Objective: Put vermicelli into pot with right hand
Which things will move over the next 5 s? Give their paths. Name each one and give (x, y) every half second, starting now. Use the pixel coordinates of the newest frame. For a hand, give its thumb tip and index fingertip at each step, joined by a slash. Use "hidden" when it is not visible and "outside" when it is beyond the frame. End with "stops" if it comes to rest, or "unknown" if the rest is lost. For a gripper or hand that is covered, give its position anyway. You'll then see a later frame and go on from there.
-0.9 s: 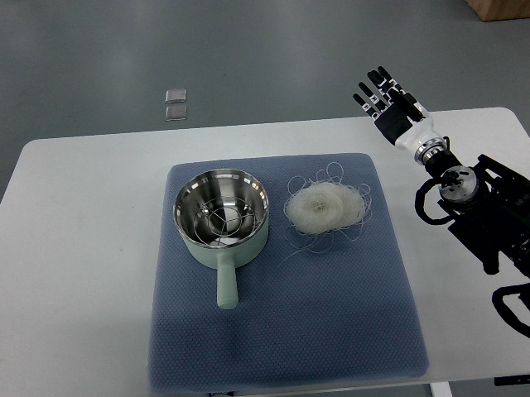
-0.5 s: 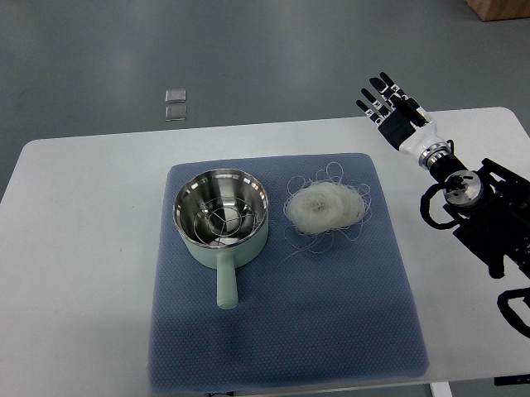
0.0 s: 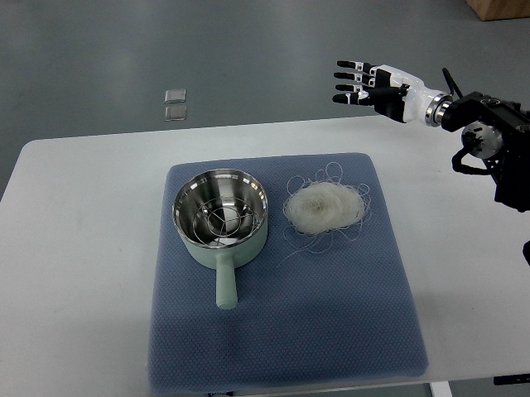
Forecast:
white vermicelli bundle: (325, 207) (325, 207) (325, 207) (327, 202) (330, 195) (332, 188) (329, 117) (253, 138) (214, 191) (214, 204) (221, 213)
black and white robot hand: (365, 88)/(338, 63) (344, 146)/(308, 108) (339, 196)/(300, 154) (341, 208)/(308, 170) (342, 200)/(317, 166) (342, 191)/(325, 162) (345, 119)/(323, 87) (268, 137)/(241, 105) (225, 187)/(198, 159) (227, 201)/(197, 170) (259, 191)/(215, 142)

